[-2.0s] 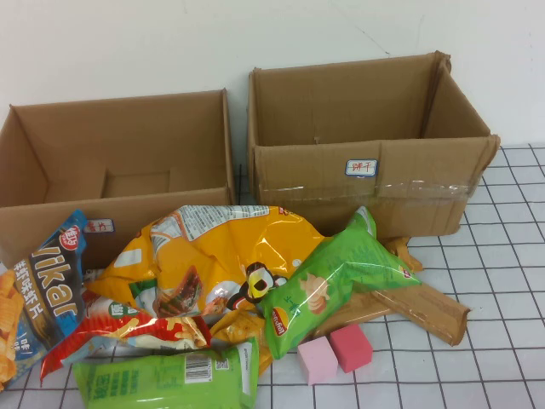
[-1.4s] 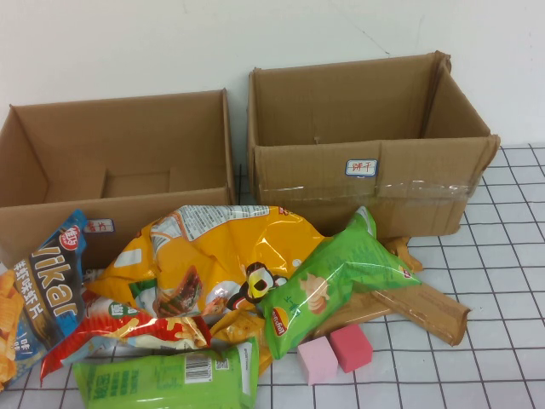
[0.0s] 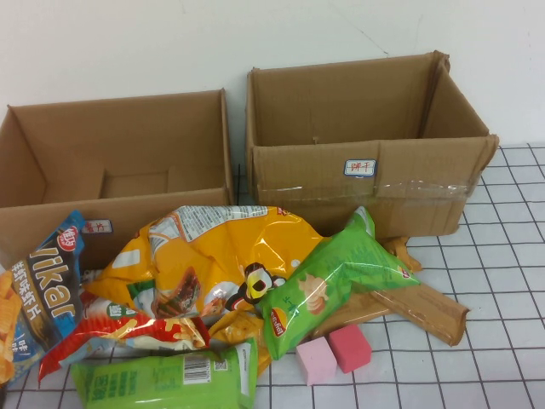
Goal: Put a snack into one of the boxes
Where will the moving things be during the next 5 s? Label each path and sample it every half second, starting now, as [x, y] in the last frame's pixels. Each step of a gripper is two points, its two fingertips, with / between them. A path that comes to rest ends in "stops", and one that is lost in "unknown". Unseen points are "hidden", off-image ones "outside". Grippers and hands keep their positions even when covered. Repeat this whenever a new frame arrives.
blue shrimp chips bag: [37, 302] [37, 302] [37, 302] [37, 302] [37, 302] [40, 300] [45, 295] [44, 289] [35, 264] [12, 172] [37, 95]
robot's left gripper: outside outside outside [21, 309]/[59, 338] [61, 298]/[108, 350] [36, 263]/[87, 310] [31, 268]/[68, 292] [46, 288]/[58, 297] [33, 270]/[34, 270] outside [20, 11]/[21, 12]

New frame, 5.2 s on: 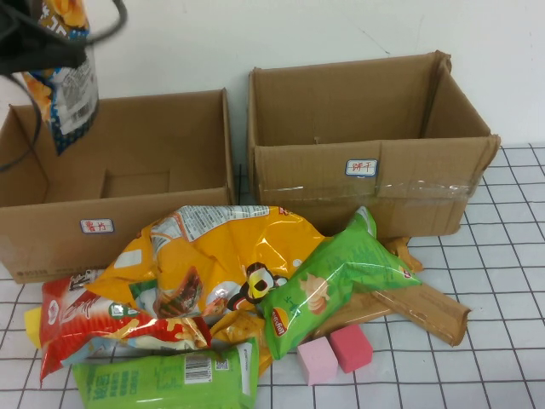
blue shrimp chips bag: [60, 68] [29, 124] [19, 169] stops
robot's left gripper: outside [13, 73]/[31, 74] outside outside [2, 264]/[2, 264] [52, 303]/[52, 303] [81, 318]/[81, 318] [4, 276]/[4, 276] outside outside outside

